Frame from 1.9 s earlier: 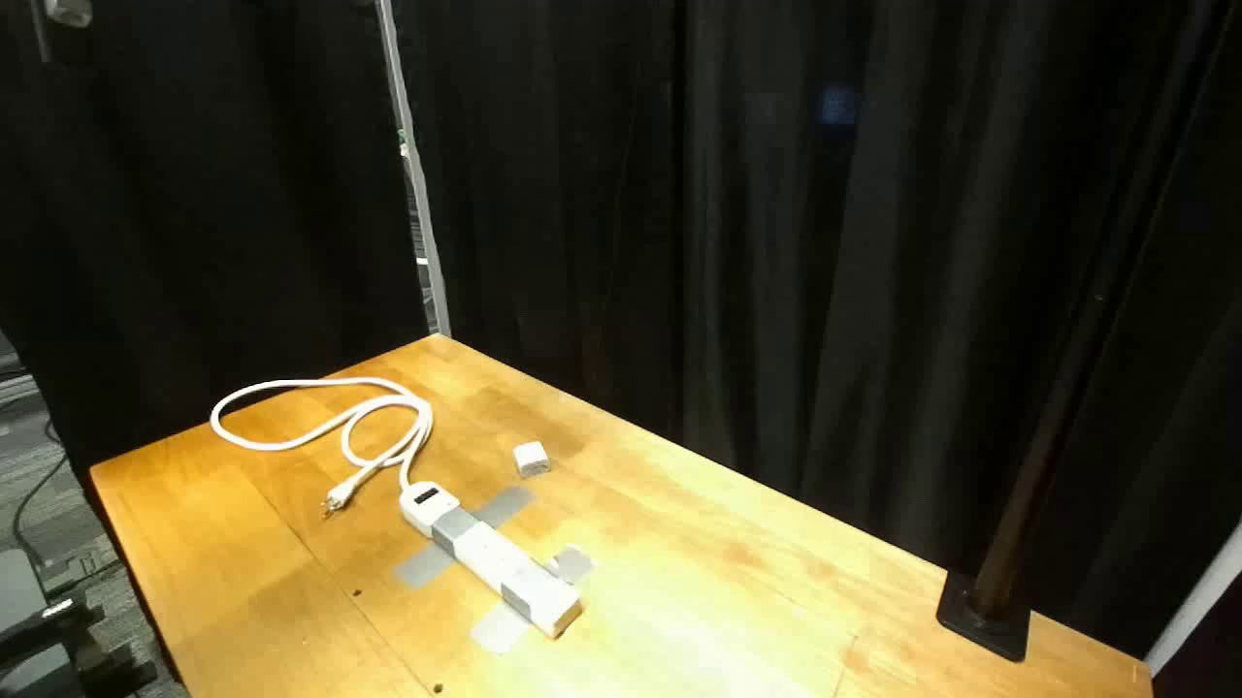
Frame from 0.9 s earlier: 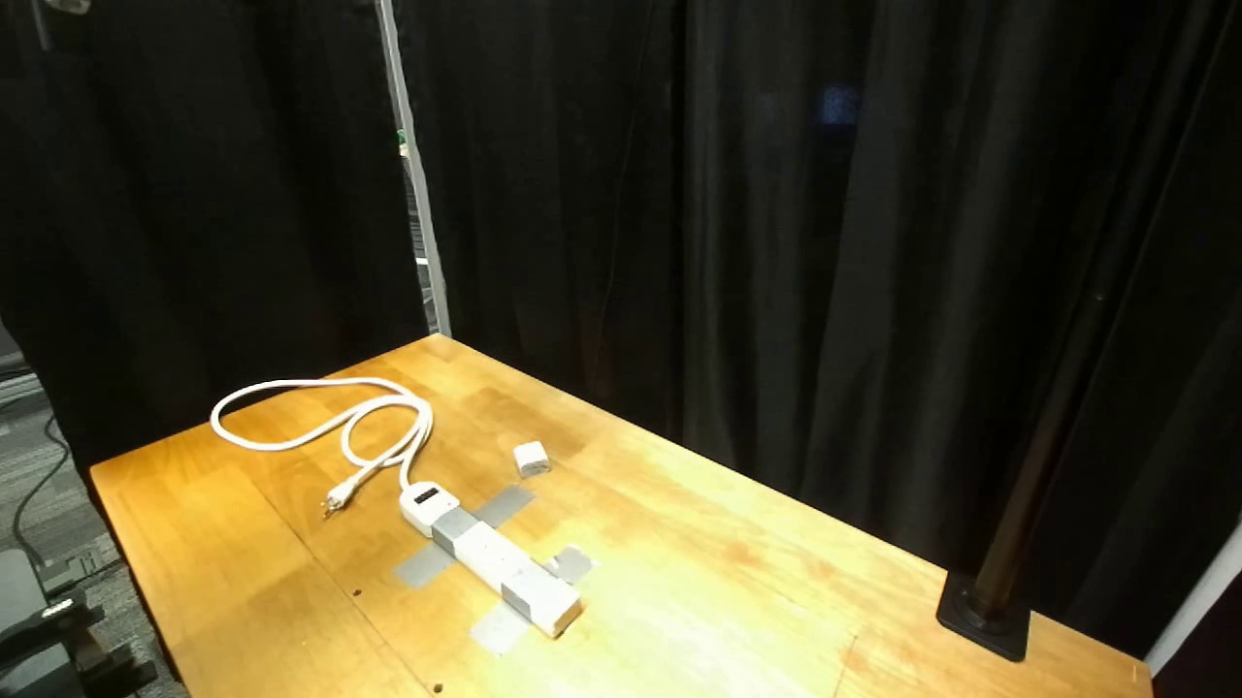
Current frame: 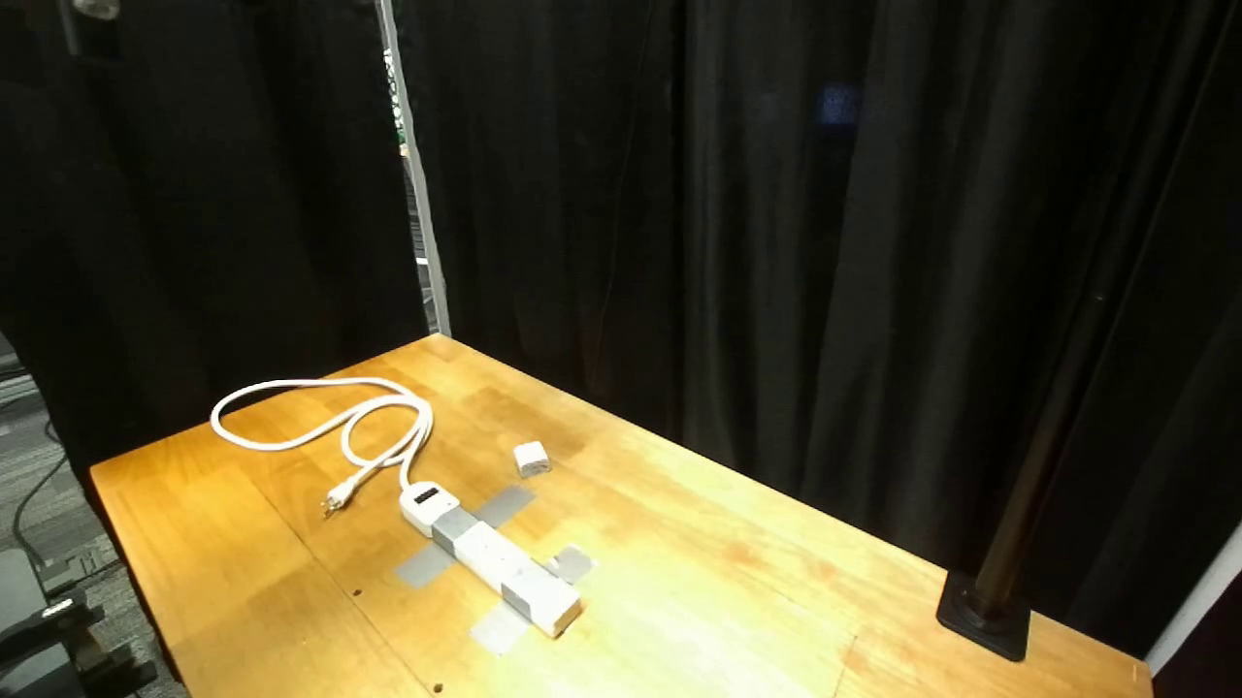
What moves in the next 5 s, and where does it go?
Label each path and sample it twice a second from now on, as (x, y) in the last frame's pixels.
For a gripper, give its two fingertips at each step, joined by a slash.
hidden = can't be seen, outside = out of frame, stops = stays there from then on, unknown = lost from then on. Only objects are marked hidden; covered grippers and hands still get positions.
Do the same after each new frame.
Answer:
gripper: (105, 58)/(30, 82) (430, 82)/(325, 114) (561, 200)/(472, 210) (541, 297)/(469, 289) (544, 341)/(476, 326) (584, 336)/(520, 334) (629, 367)/(573, 379) (600, 383)/(550, 404) (562, 403)/(512, 419) (567, 413)/(514, 422) (576, 435)/(522, 441)

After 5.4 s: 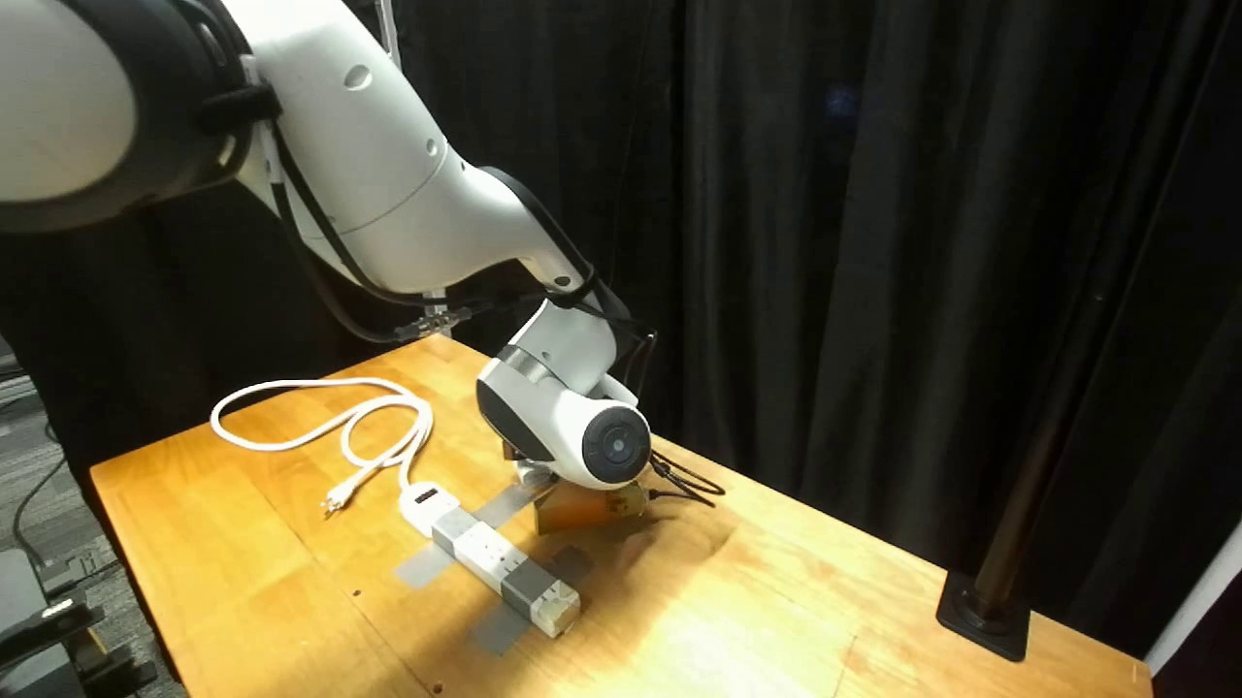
gripper: (576, 440)/(521, 450) (575, 447)/(518, 466) (550, 458)/(491, 483) (567, 472)/(510, 505) (588, 444)/(549, 481) (572, 418)/(550, 460) (553, 416)/(527, 452) (566, 431)/(536, 462) (559, 457)/(527, 485) (558, 465)/(527, 493) (563, 462)/(546, 478)

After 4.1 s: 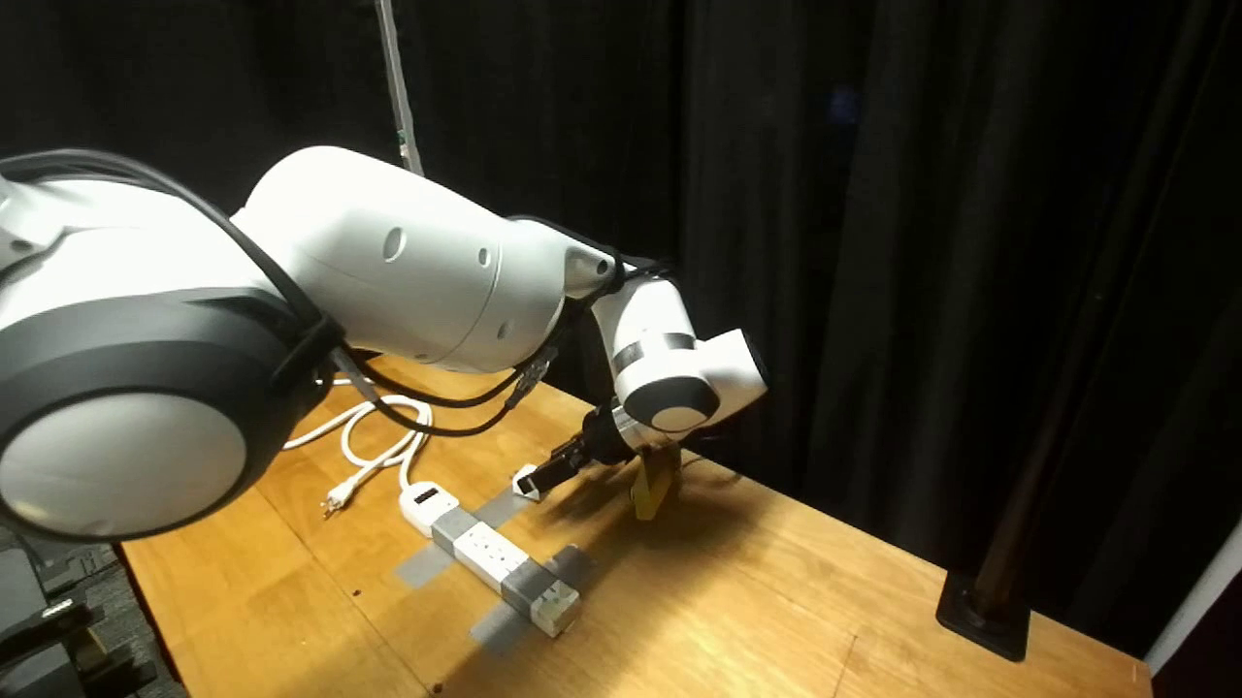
white plug adapter: (532, 483) (535, 474) (539, 466) (540, 459) (534, 459) (540, 459) (559, 457) (575, 457) hidden hidden hidden
gripper: (554, 464)/(523, 492) (562, 463)/(535, 487) (563, 462)/(545, 480) (571, 457)/(540, 489) (556, 462)/(541, 479) (549, 462)/(535, 479) (584, 464)/(564, 476) (595, 467)/(572, 476) (614, 484)/(588, 493) (605, 506)/(575, 519) (563, 488)/(530, 504)

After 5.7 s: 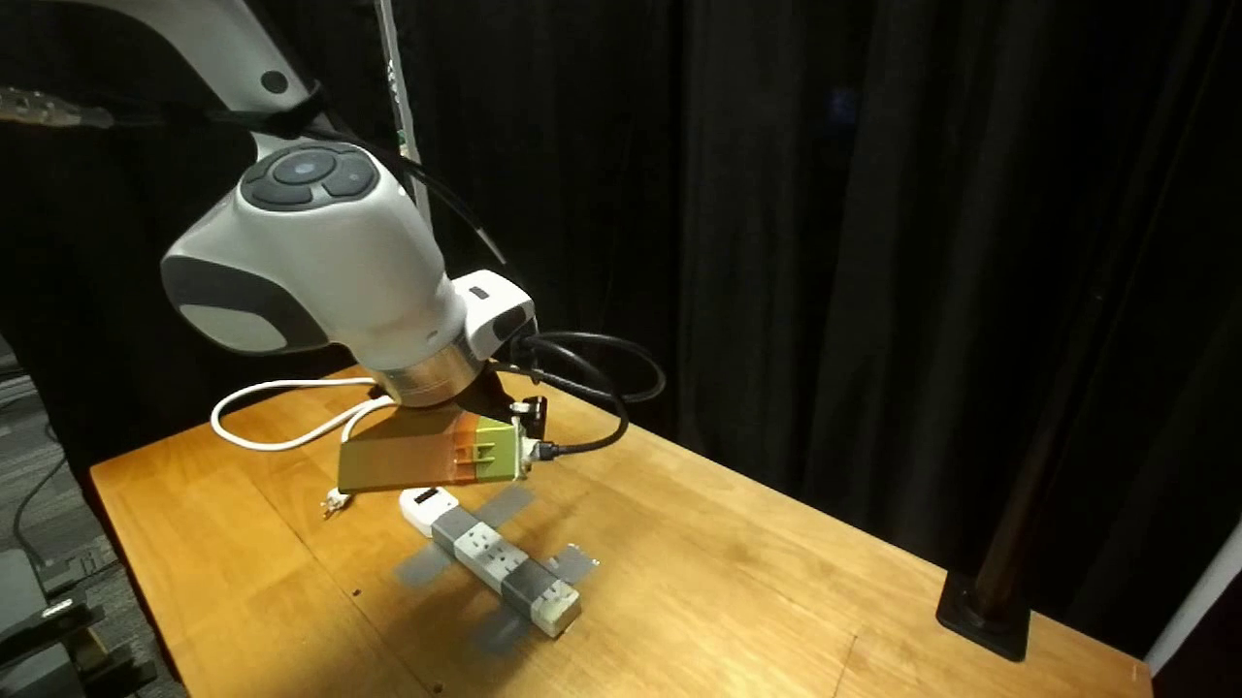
white plug adapter: hidden hidden (501, 585) (479, 684) (480, 624) (503, 504) (511, 505) (551, 507) (625, 519) (663, 506) (631, 533)
gripper: (525, 463)/(486, 468) (522, 469)/(483, 472) (485, 599)/(443, 595) outside (516, 621)/(461, 637) (540, 496)/(482, 509) (538, 510)/(480, 523) (583, 503)/(529, 523) (664, 498)/(613, 531) (689, 485)/(657, 517) (655, 514)/(623, 544)

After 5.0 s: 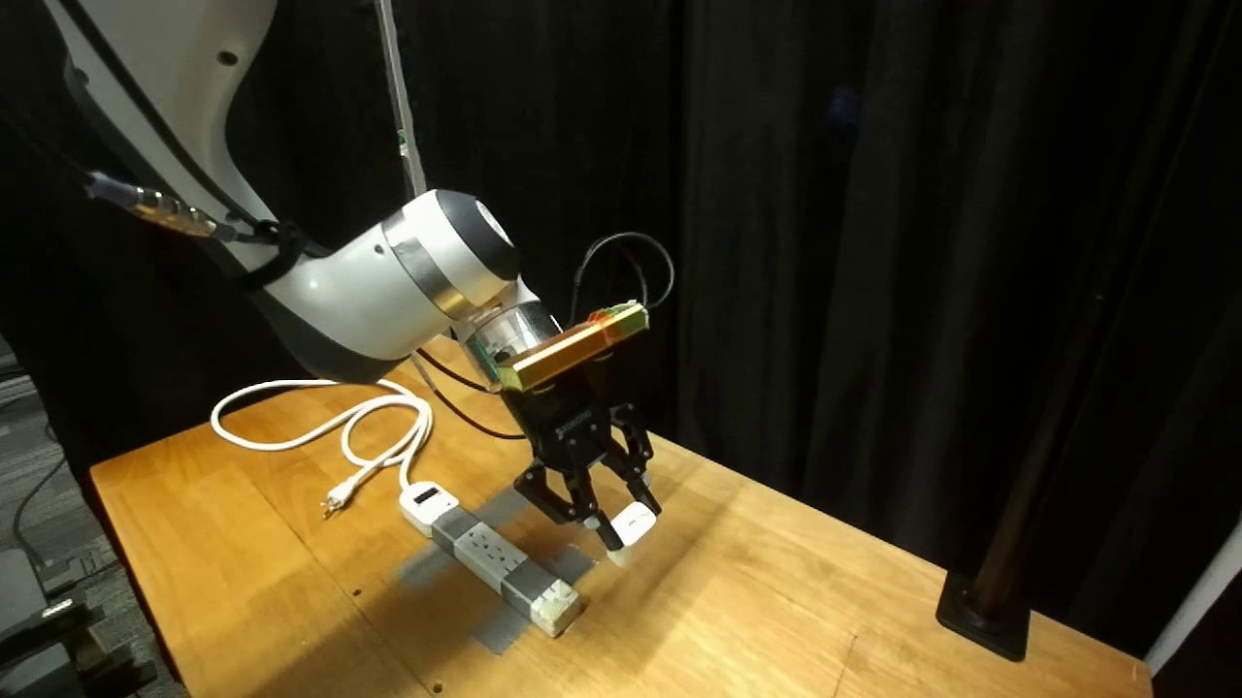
white plug adapter: (631, 533) (607, 559) (596, 582) (582, 593) (580, 593) (574, 589) (568, 585) (563, 581) (557, 575) (541, 551) (524, 507)
gripper: (655, 514)/(623, 544) (629, 543)/(596, 571) (619, 566)/(586, 594) (606, 576)/(574, 603) (604, 575)/(571, 602) (598, 571)/(565, 597) (591, 565)/(558, 592) (580, 556)/(547, 583) (576, 552)/(543, 580) (565, 524)/(529, 552) (539, 487)/(501, 514)

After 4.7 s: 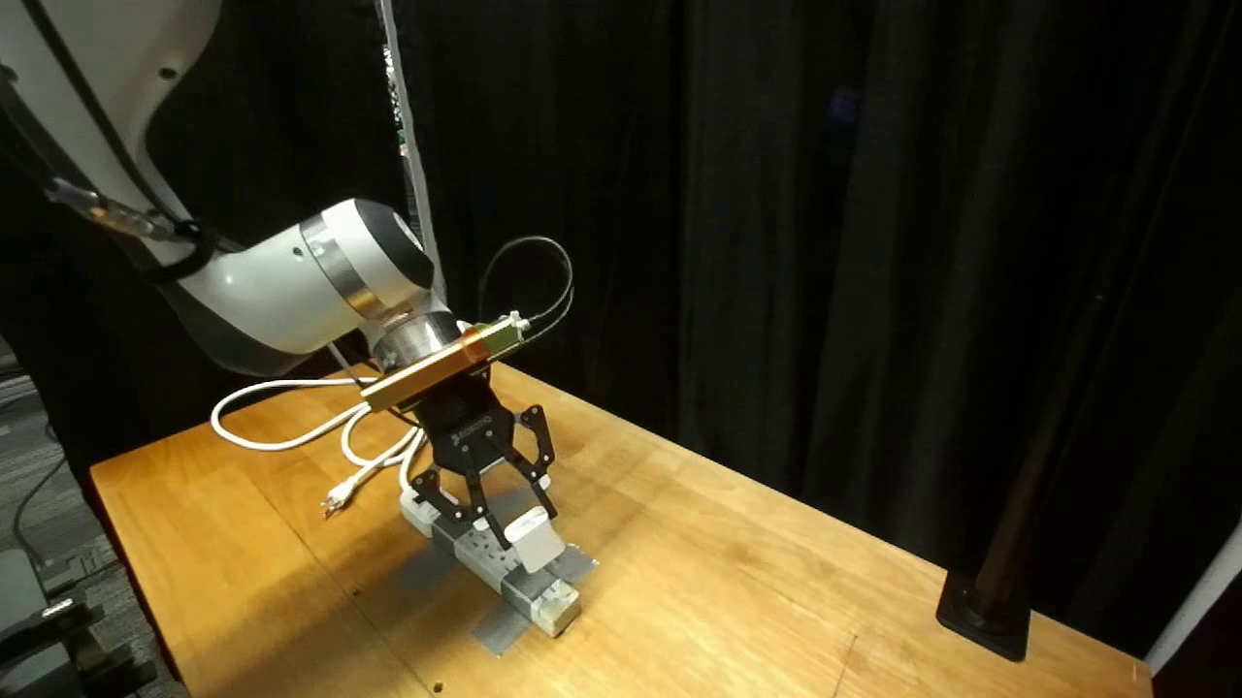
white plug adapter: (534, 539) (519, 492) (515, 490) (511, 491) (507, 498) (502, 516) (499, 523) stops
gripper: (554, 516)/(515, 544) (539, 469)/(501, 496) (518, 464)/(479, 486) (530, 457)/(495, 477) (530, 482)/(496, 501) (524, 499)/(491, 518) (521, 509)/(488, 529) stops

